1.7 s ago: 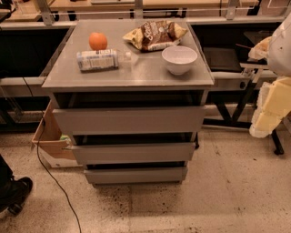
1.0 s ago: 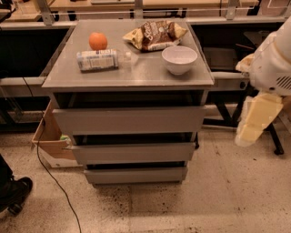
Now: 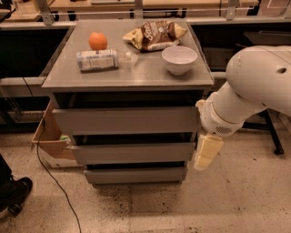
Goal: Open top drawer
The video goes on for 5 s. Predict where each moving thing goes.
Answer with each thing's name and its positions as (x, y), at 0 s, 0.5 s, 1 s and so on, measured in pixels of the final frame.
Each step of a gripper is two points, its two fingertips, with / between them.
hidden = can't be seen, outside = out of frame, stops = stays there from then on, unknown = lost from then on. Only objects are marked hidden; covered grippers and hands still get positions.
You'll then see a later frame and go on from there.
robot gripper: (197, 104)/(199, 167) (195, 103)/(196, 166) (190, 101)/(189, 162) (184, 98)/(182, 155) (179, 100)/(175, 153) (175, 100)/(170, 150) (172, 100)/(166, 147) (169, 101)/(164, 144) (167, 104)/(162, 139) (165, 108)/(161, 130) (162, 117)/(161, 127)

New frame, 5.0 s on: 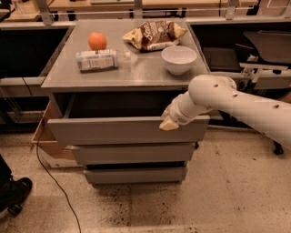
grey top drawer: (129, 119) (129, 120) (129, 122) (129, 123) (129, 125) (129, 127) stops
robot gripper: (162, 117)/(161, 127) (163, 119)/(162, 129) (163, 121)/(162, 131) (164, 124)/(163, 134) (165, 127)/(164, 136) (166, 130)/(165, 139) (171, 119)/(170, 147) (175, 109)/(174, 149) (172, 111)/(172, 133) (170, 112)/(170, 127) (169, 112)/(169, 120)

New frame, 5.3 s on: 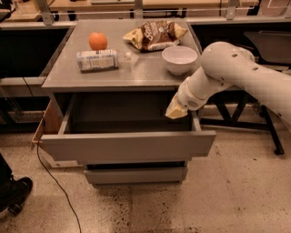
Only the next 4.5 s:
grey top drawer: (129, 128) (129, 128) (129, 128) (129, 131) (129, 134) (128, 137) (128, 141) (128, 144) (128, 146) (128, 147)
robot gripper: (167, 112)/(167, 116) (164, 120)/(164, 124) (163, 126)/(163, 130) (163, 129)/(163, 132) (163, 132)/(163, 135) (164, 141)/(164, 144) (165, 150)/(165, 154) (167, 152)/(168, 156) (173, 149)/(174, 153) (179, 146)/(180, 151)

